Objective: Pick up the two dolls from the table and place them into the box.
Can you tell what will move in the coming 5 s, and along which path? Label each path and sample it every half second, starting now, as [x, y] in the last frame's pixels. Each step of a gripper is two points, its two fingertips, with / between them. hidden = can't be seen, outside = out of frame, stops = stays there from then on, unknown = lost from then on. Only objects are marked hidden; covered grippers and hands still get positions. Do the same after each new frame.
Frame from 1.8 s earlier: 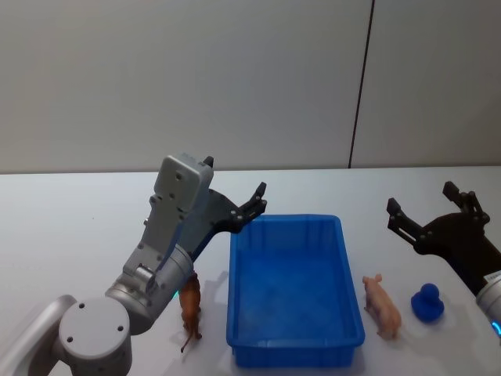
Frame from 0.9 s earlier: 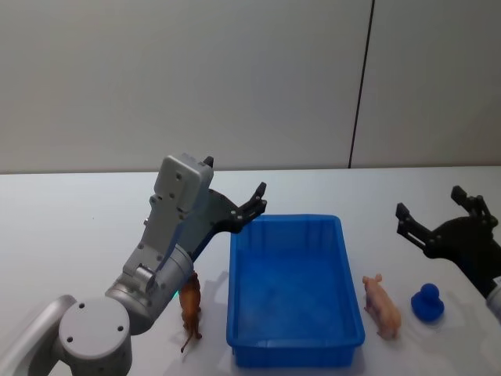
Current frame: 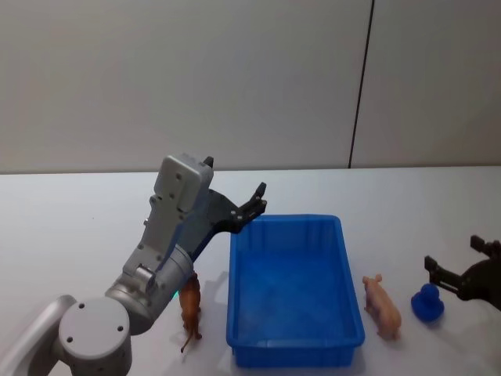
blue rubber duck: [427, 303] [427, 303] [427, 303] [428, 302] [426, 287] [413, 248] [365, 230] [332, 244] [258, 275] stops
robot's right gripper: [427, 261]/[471, 241] [420, 286]/[458, 265] [416, 300]/[449, 282] [422, 298]/[438, 290] [425, 287]/[433, 283] [414, 246]/[420, 243] [367, 226]/[371, 223] [328, 244]/[335, 237] [311, 257]/[333, 234] [337, 267]/[369, 237] [371, 289]/[405, 260]

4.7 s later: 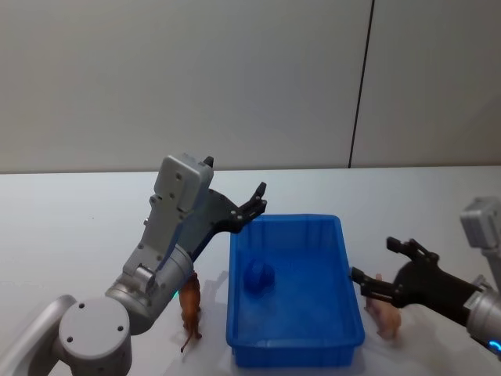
pink toy pig: [382, 306] [382, 306] [382, 306] [382, 306] [382, 302] [381, 297] [383, 273] [371, 231] [333, 251] [291, 291] [286, 306]
robot's right gripper: [353, 275]/[386, 245] [379, 298]/[413, 269] [387, 316]/[421, 288] [380, 327]/[414, 300] [375, 326]/[401, 306] [380, 320]/[393, 310] [383, 297]/[396, 287] [377, 249]/[391, 238] [346, 235]/[360, 222] [320, 255]/[348, 227] [334, 254]/[368, 222]

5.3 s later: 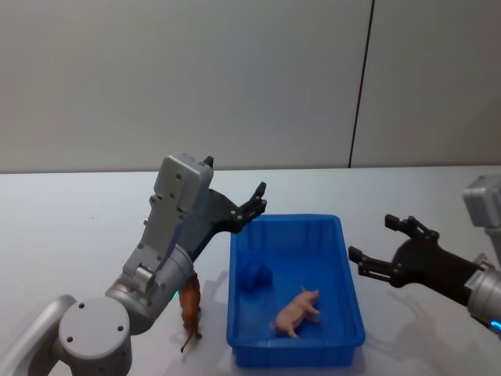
brown toy lion: [189, 302] [189, 302] [189, 302] [189, 302] [189, 302] [189, 302] [188, 297] [186, 289] [184, 280] [202, 249] [225, 211]
robot's left gripper: [210, 158]/[260, 184] [200, 168]/[251, 192] [174, 208]/[226, 225] [159, 250]/[212, 261] [153, 281]/[205, 290] [156, 292]/[206, 301] [165, 299]/[205, 307] [174, 309]/[192, 313] [172, 299]/[187, 304] [175, 255]/[190, 261] [213, 222]/[228, 230]
robot's right gripper: [353, 255]/[387, 224] [368, 256]/[402, 225] [372, 256]/[407, 226] stops

